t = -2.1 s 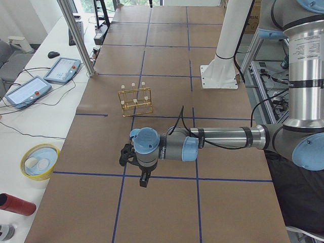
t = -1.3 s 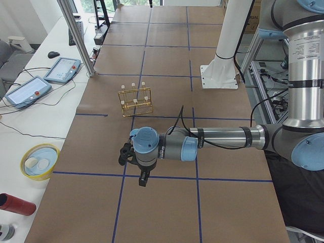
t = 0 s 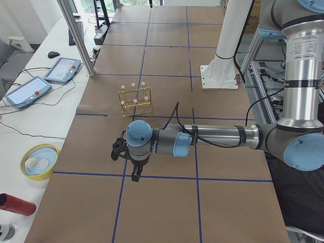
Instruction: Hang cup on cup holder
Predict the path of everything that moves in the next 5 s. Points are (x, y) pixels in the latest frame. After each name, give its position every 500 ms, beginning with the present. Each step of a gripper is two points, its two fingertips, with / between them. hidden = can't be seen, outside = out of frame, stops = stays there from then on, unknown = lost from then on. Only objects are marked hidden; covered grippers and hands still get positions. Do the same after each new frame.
robot's left gripper: (138, 177)/(143, 159) (131, 172)/(136, 153) (126, 156)/(130, 140) (124, 136)/(127, 122) (128, 129)/(130, 115) (134, 128)/(136, 114) (137, 132)/(138, 118) (140, 139)/(142, 126) (146, 139)/(147, 126) (149, 139)/(151, 126) (150, 143)/(152, 130)

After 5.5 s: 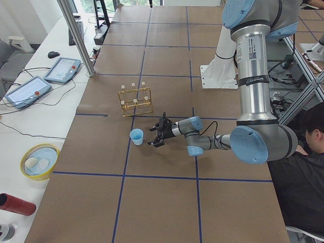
light blue cup: (137, 137) (137, 137) (137, 137) (136, 137) (135, 136) (135, 136) (134, 134) (131, 125) (129, 117) (128, 111) (129, 105)
robot's left gripper: (148, 143)/(150, 131) (143, 143)/(144, 131) (138, 144)/(140, 132) (136, 145)/(137, 133) (135, 146)/(136, 134) (134, 145)/(135, 135) (134, 144)/(135, 135) (129, 136)/(132, 127) (125, 124)/(129, 118) (125, 116)/(130, 113) (121, 110)/(126, 112)

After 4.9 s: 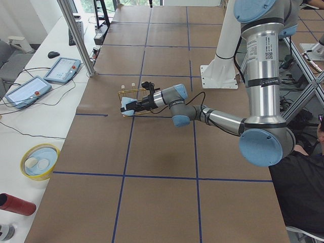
light blue cup: (128, 106) (133, 102) (138, 97) (143, 93) (145, 94) (147, 95) stops
robot's left gripper: (121, 111)/(127, 112) (125, 105)/(129, 111) (132, 94)/(134, 104) (137, 87)/(138, 99) (143, 89)/(143, 101) (145, 90)/(145, 101) (145, 90)/(144, 101) (144, 91)/(144, 102) stops

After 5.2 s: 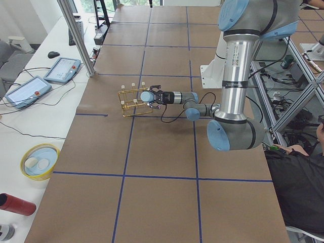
robot's left gripper: (143, 92)/(142, 102) (142, 92)/(142, 103) (142, 93)/(142, 103) (144, 91)/(143, 105) (143, 90)/(143, 105) (145, 93)/(144, 108) (146, 101)/(146, 112) (147, 110)/(147, 110) (148, 109)/(151, 101) (147, 107)/(152, 96) (143, 114)/(147, 103)

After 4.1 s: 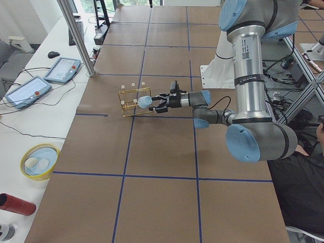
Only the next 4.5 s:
robot's left gripper: (149, 109)/(151, 100) (147, 107)/(151, 96) (142, 115)/(147, 104) (147, 129)/(152, 116) (153, 140)/(156, 125) (142, 153)/(147, 138) (138, 168)/(144, 152) (138, 172)/(144, 155) (137, 173)/(142, 156) (133, 173)/(139, 156)

